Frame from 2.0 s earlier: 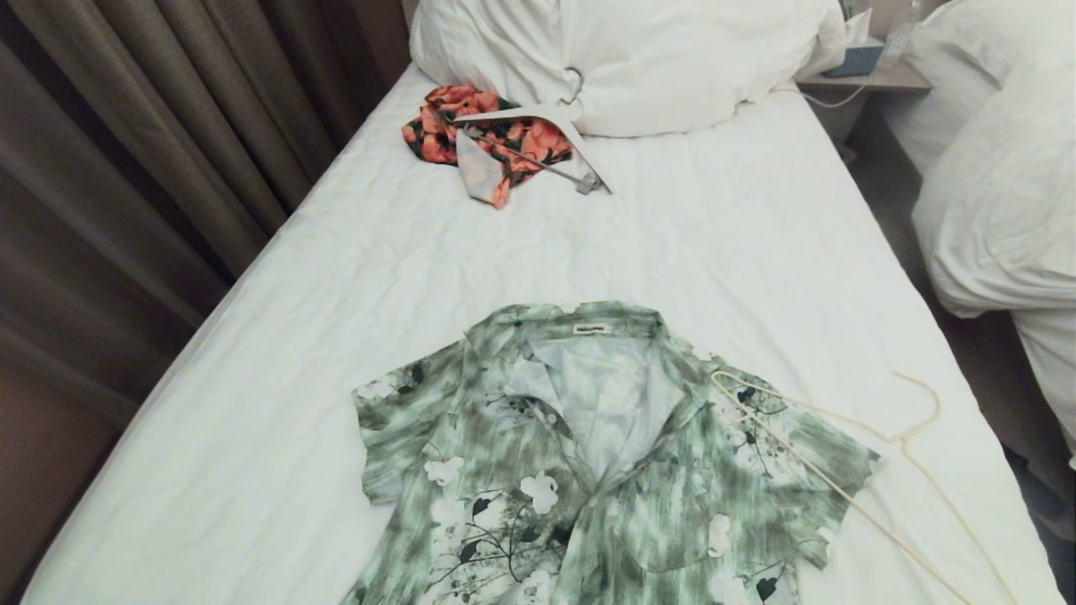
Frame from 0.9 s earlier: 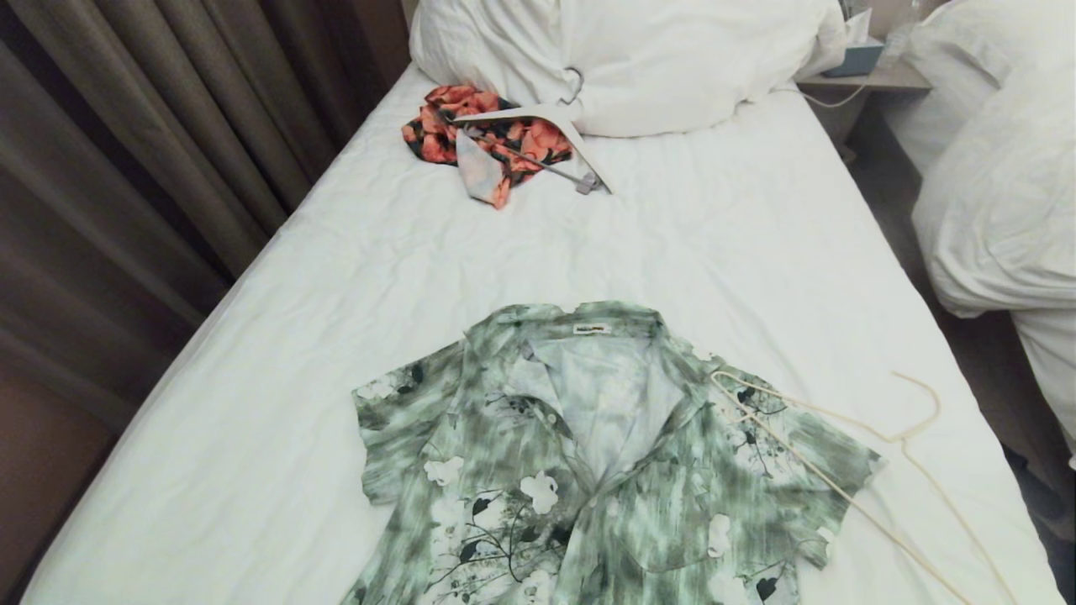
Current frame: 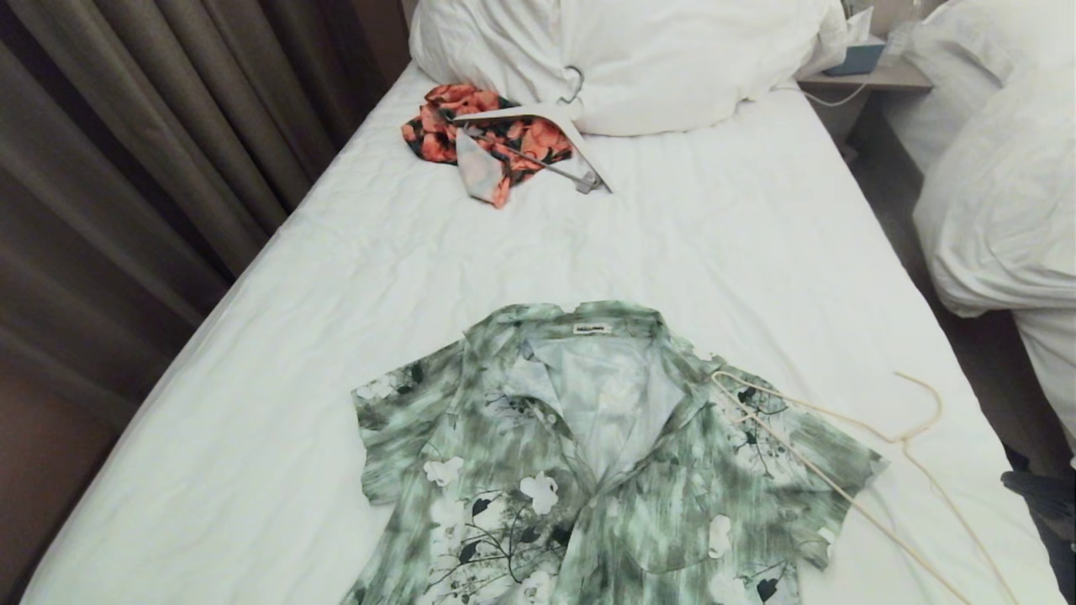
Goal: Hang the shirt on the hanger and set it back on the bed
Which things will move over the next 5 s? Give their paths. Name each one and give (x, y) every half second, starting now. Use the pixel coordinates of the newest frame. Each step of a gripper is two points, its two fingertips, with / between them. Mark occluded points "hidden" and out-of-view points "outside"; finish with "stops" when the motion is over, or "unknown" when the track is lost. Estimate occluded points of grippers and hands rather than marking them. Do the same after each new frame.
cream wire hanger: (883, 472) (883, 472) (883, 472) (879, 472) (876, 472) (874, 472) (866, 470) (869, 467) (899, 450) (915, 406) (888, 399)
robot's right gripper: (996, 474)/(996, 475) (982, 486)/(983, 487) (973, 492)/(973, 493) (948, 505)/(961, 517) (907, 480)/(928, 508) (887, 459)/(897, 489) (866, 482)/(875, 496) (880, 492)/(881, 494) (905, 464)/(906, 465) (939, 417)/(940, 416) (933, 411)/(933, 408)

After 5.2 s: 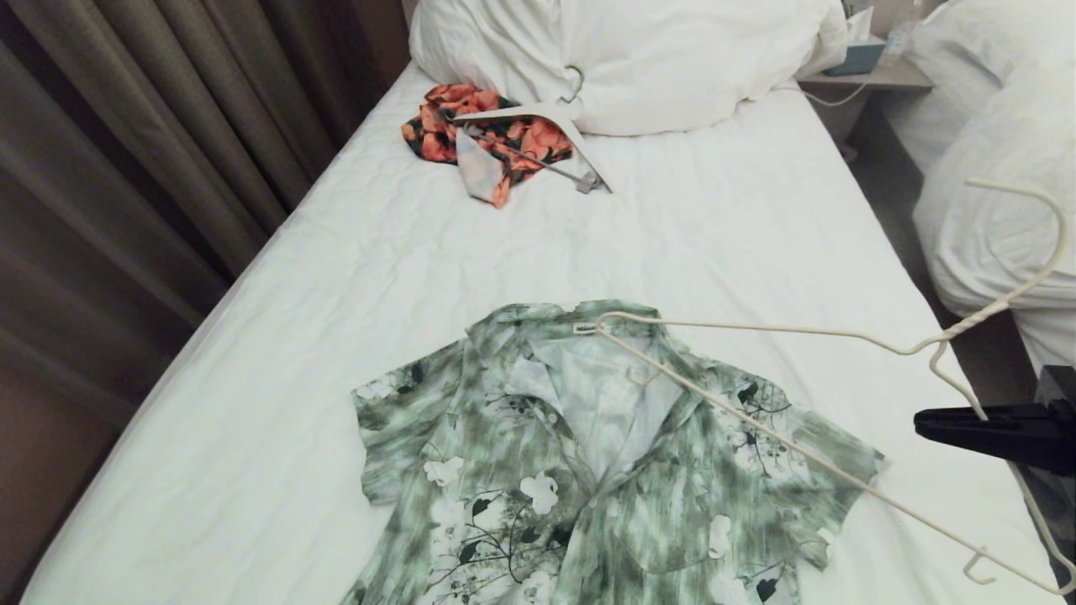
cream wire hanger: (876, 397) (807, 442) (836, 437) (840, 405) (845, 381) (849, 358) (845, 357) (841, 358) (834, 363) (823, 373) (811, 389)
robot's left gripper: outside outside outside outside (317, 476)/(318, 477) (458, 385)/(462, 386) (463, 376)/(503, 383) (469, 378)/(522, 386) (486, 377)/(530, 384) (510, 375)/(512, 375) (483, 351)/(485, 351)
robot's right gripper: (907, 419)/(906, 416) (830, 463)/(829, 458) (873, 462)/(871, 457) (881, 425)/(880, 420) (875, 389)/(874, 385) (877, 371)/(877, 367) (874, 369)/(874, 366) (872, 369)/(872, 366) (863, 375)/(863, 371) (852, 384)/(852, 380) (833, 414)/(832, 410)

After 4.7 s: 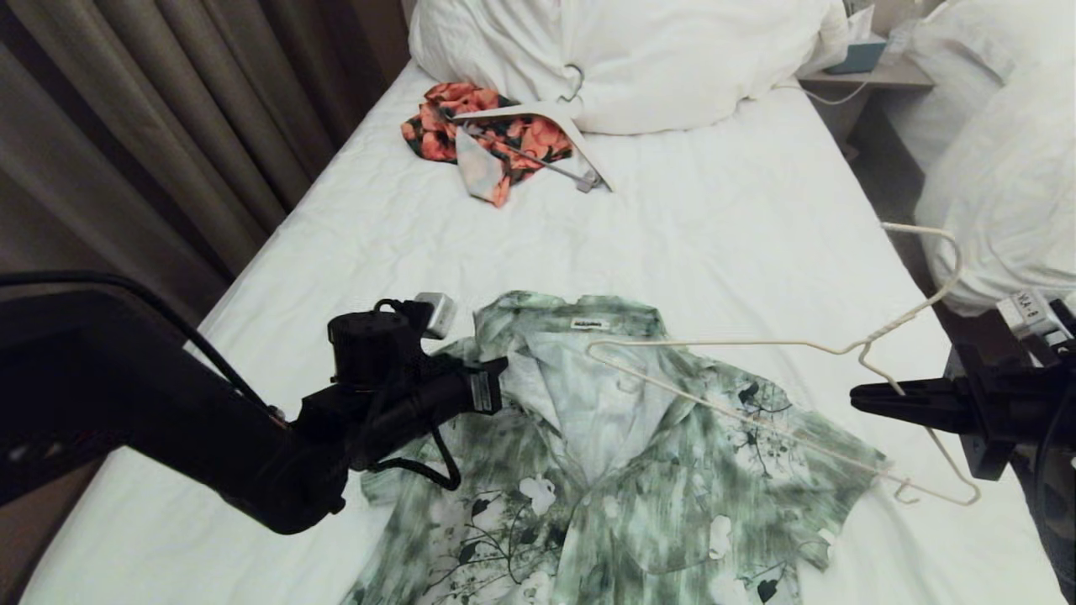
green floral shirt: (605, 476) (603, 473) (605, 472) (611, 473) (618, 474) (611, 469) (618, 470) (662, 471) (716, 463) (737, 451) (726, 454)
cream wire hanger: (819, 378) (804, 398) (783, 407) (773, 405) (773, 405) (773, 416) (772, 404) (776, 391) (787, 372) (783, 359) (772, 362)
robot's left gripper: (501, 364)/(503, 364) (477, 344)/(479, 344) (527, 313)/(529, 314) (620, 320)/(623, 321) (650, 321)/(653, 322) (584, 298)/(587, 298) (605, 299)/(609, 300) (741, 318)/(745, 320) (842, 354)/(846, 356) (958, 412)/(963, 414) (948, 425)/(954, 428)
robot's right gripper: (844, 394)/(843, 390) (831, 418)/(830, 415) (813, 428)/(812, 424) (798, 425)/(797, 421) (804, 423)/(804, 419) (808, 430)/(808, 426) (808, 418)/(808, 414) (815, 400)/(815, 397) (799, 400)/(799, 397) (789, 390)/(788, 387) (787, 389)/(786, 385)

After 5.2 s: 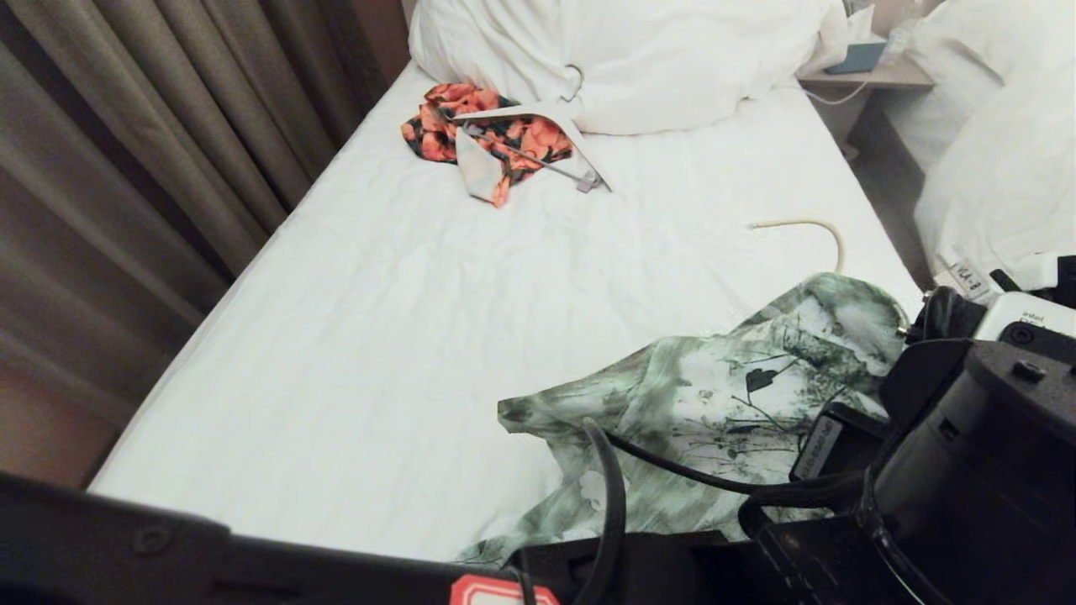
green floral shirt: (720, 457) (709, 466) (699, 475) (690, 481) (683, 481) stops
cream wire hanger: (767, 365) (760, 377) (753, 390) (746, 400) (741, 404) (738, 407) (736, 407) (733, 407) (730, 410) (728, 407) (727, 417)
robot's left gripper: (912, 425)/(968, 454) (845, 444)/(971, 528) (770, 470)/(884, 564) (668, 467)/(670, 468) (638, 394)/(652, 405) (634, 376)/(698, 433) (648, 364)/(725, 436) (659, 358)/(740, 432) (666, 367)/(747, 441) (674, 377)/(742, 441) (702, 410)/(707, 415)
robot's right gripper: (787, 389)/(787, 385) (792, 391)/(791, 387) (794, 392)/(793, 388) (787, 398)/(786, 394) (783, 398)/(782, 394) (777, 398)/(777, 394) (777, 398)/(776, 394) (774, 398)/(774, 394) stops

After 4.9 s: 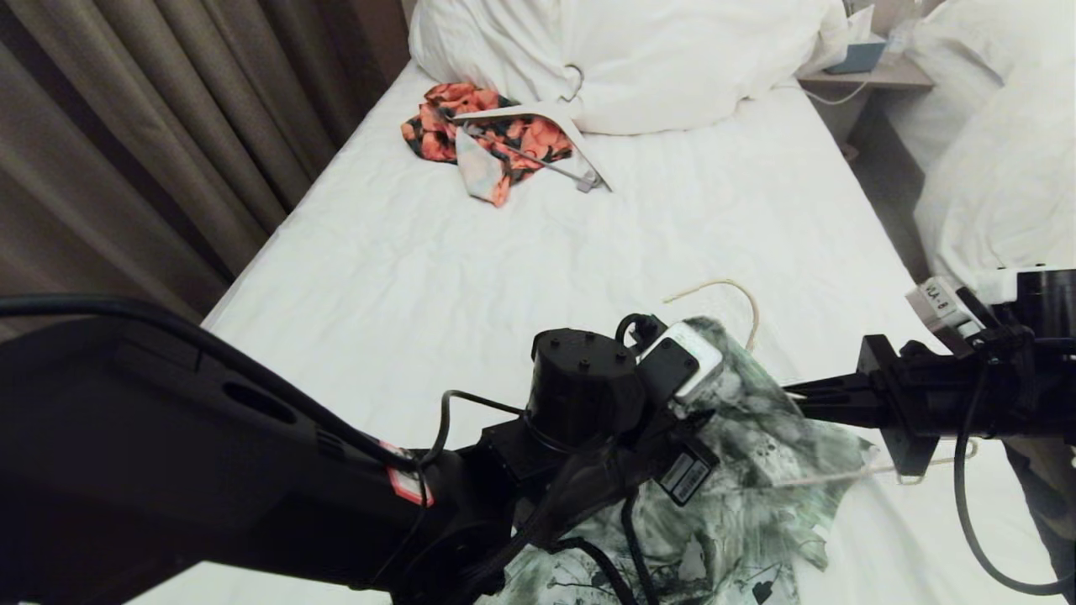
green floral shirt: (678, 481) (678, 482) (672, 477) (667, 465) (656, 454) (651, 444) (646, 435) (644, 430) (642, 427) stops
cream wire hanger: (726, 415) (728, 432) (706, 407) (667, 352) (639, 328) (636, 306) (634, 284) (632, 272) (627, 267) (625, 264) (617, 258)
robot's left gripper: (698, 404)/(712, 417) (696, 405)/(701, 410) (689, 381)/(694, 385) (672, 348)/(678, 352) (643, 326)/(649, 331) (649, 299)/(655, 302) (662, 295)/(669, 298) (654, 286)/(660, 289) (651, 281)/(657, 284) stops
robot's right gripper: (766, 397)/(766, 393) (766, 396)/(766, 394) (800, 422)/(795, 367) (909, 321)/(914, 273) (884, 281)/(900, 275) (810, 312)/(811, 312) (779, 376)/(788, 375) (709, 380)/(751, 366) (667, 385)/(718, 361) (650, 386)/(687, 371) (675, 368)/(676, 368)

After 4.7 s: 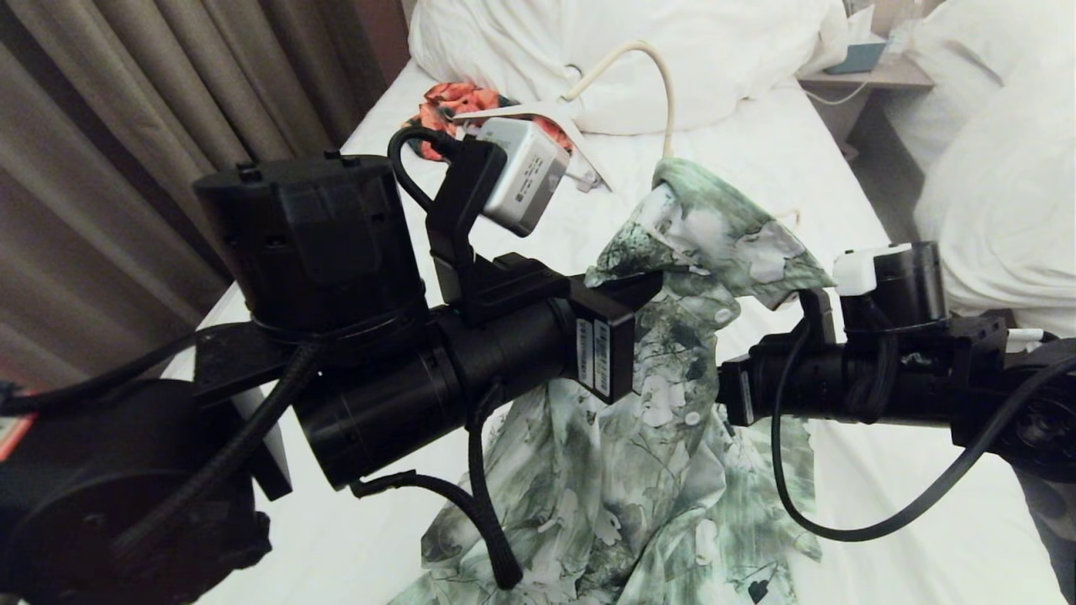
green floral shirt: (639, 425) (636, 420) (642, 427) (647, 427) (644, 423) (637, 431) (634, 426) (635, 431) (631, 424) (615, 410) (596, 398)
cream wire hanger: (624, 262) (611, 254) (627, 277) (637, 288) (629, 296) (615, 310) (606, 302) (607, 309) (601, 292) (587, 260) (570, 231)
robot's left gripper: (649, 277)/(656, 280) (635, 269)/(642, 271) (638, 287)/(645, 290) (659, 305)/(666, 307) (641, 326)/(648, 329) (615, 319)/(621, 321) (593, 301)/(599, 303) (585, 315)/(591, 317) (588, 311)/(594, 313) (583, 266)/(589, 267) (580, 248)/(586, 249)
robot's right gripper: (659, 381)/(676, 375) (702, 358)/(703, 358) (747, 336)/(748, 336) (771, 327)/(772, 327) (777, 319)/(778, 319) (779, 334)/(780, 334) (792, 322)/(793, 322) (801, 310)/(802, 310) (796, 327)/(797, 327) (760, 345)/(760, 345) (732, 355)/(755, 350)

